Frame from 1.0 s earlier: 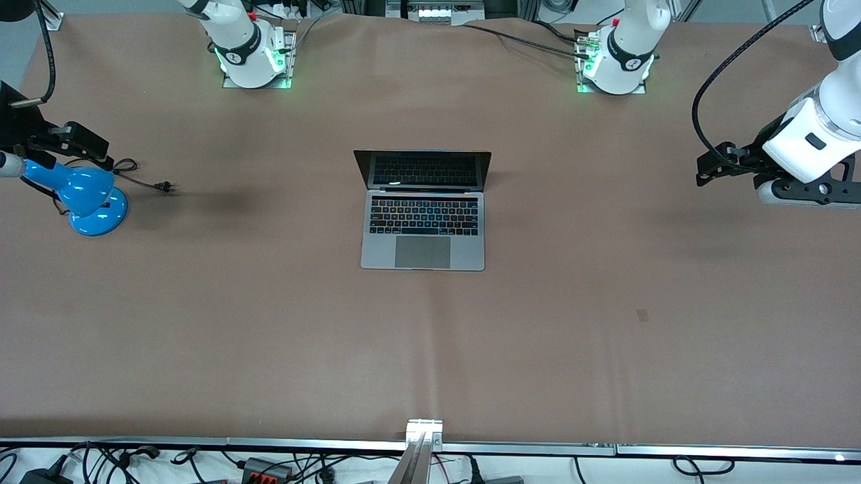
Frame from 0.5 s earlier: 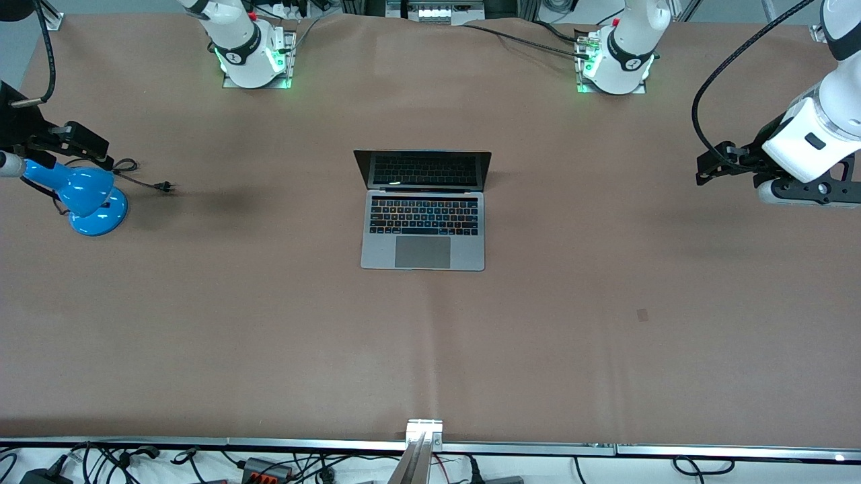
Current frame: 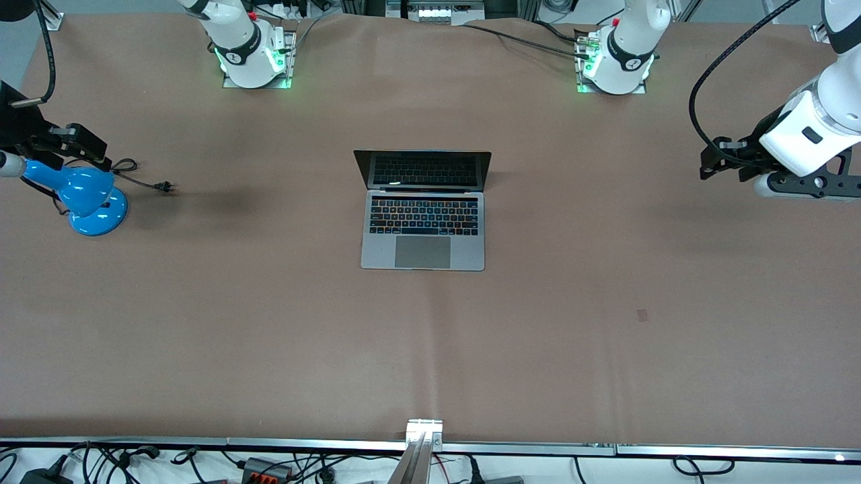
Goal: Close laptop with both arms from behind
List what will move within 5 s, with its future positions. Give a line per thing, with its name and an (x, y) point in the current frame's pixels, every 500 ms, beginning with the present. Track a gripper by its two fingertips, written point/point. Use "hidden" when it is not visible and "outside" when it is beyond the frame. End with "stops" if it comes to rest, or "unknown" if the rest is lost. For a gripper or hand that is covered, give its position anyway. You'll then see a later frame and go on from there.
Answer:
silver laptop: (422, 210) (422, 210) (422, 210) (422, 210) (422, 211) (422, 214) (422, 216) (422, 222) (422, 229) stops
robot's left gripper: (702, 175)/(740, 177) (699, 148)/(699, 148) (588, 106)/(589, 106) (513, 103)/(513, 103) (491, 116)/(492, 116) (485, 141)/(485, 141) (481, 160)/(482, 160) (480, 181)/(480, 181) (479, 207)/(479, 207) (477, 226)/(477, 226) (474, 235)/(474, 235)
robot's right gripper: (61, 166)/(107, 167) (93, 168)/(96, 168) (122, 164)/(122, 164) (229, 167)/(229, 167) (325, 138)/(326, 138) (369, 126)/(369, 125) (367, 146)/(367, 146) (370, 167)/(371, 167) (366, 202)/(366, 202) (370, 230)/(371, 230) (374, 244)/(375, 244)

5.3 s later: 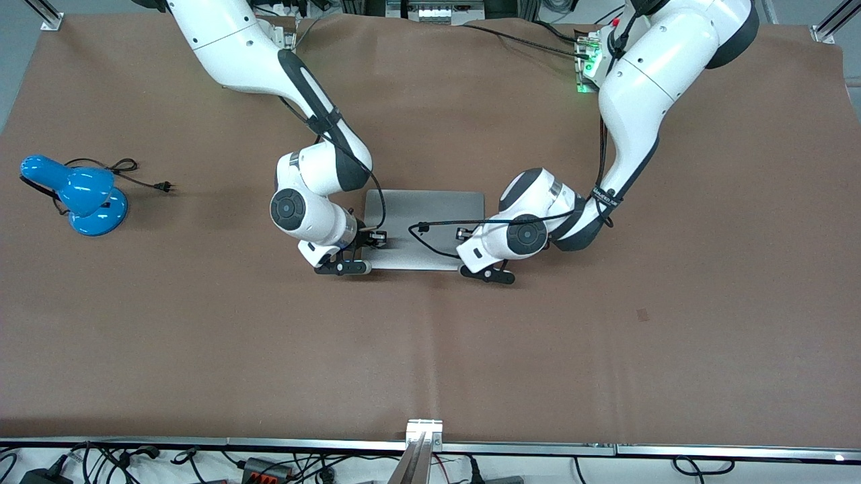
robot's left gripper: (473, 238)/(473, 238) (501, 243)/(502, 243) (621, 202)/(625, 202) (705, 178)/(725, 176) (685, 179)/(728, 173) (659, 197)/(710, 201) (681, 197)/(735, 199) (691, 184)/(742, 185) stops
robot's right gripper: (375, 245)/(375, 245) (375, 247)/(376, 247) (333, 253)/(334, 253) (228, 237)/(240, 236) (152, 234)/(199, 237) (84, 241)/(132, 244) (37, 228)/(90, 229) (54, 206)/(105, 206) (50, 169)/(103, 170) stops

